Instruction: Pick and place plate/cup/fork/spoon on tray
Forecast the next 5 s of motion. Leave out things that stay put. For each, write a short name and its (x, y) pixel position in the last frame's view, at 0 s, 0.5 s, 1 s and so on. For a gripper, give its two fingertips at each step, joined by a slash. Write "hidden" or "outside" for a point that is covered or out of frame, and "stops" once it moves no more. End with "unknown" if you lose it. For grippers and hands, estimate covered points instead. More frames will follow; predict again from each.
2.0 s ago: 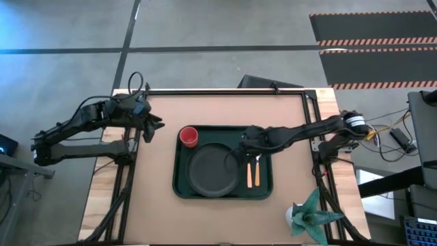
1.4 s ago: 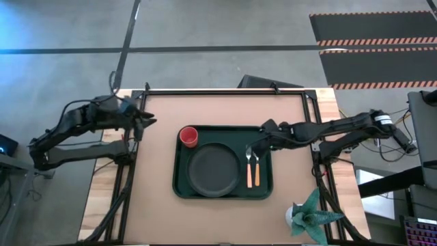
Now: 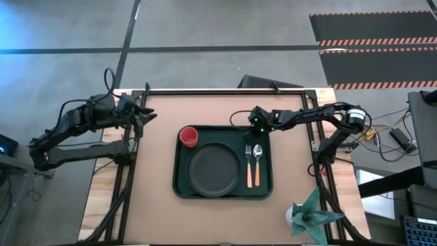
left gripper: (154, 110)/(158, 115) (154, 110)/(158, 115) (155, 110)/(158, 115) (158, 112)/(161, 117) (163, 118)/(164, 124) (160, 123)/(160, 130) (172, 131)/(172, 138) (179, 132)/(177, 138) (178, 133)/(177, 139) (173, 136)/(173, 143) (172, 138)/(172, 146)
right gripper: (246, 137)/(244, 135) (246, 131)/(245, 130) (247, 127)/(246, 125) (253, 115)/(253, 114) (266, 122)/(266, 121) (279, 127)/(279, 125) (277, 130)/(277, 129) (278, 128)/(278, 126) (279, 127)/(279, 125) (279, 129)/(279, 128) (279, 131)/(279, 130)

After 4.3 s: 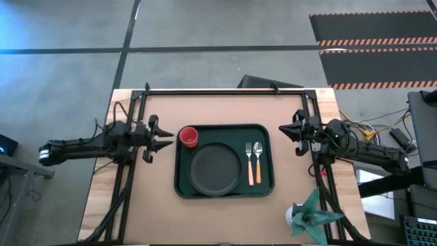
right gripper: (279, 128)/(279, 127) (279, 131)/(279, 129) (277, 132)/(277, 131) (276, 134)/(276, 132) (275, 134)/(275, 133) (276, 139)/(276, 138) (276, 135)/(276, 133) (277, 130)/(277, 128) stops

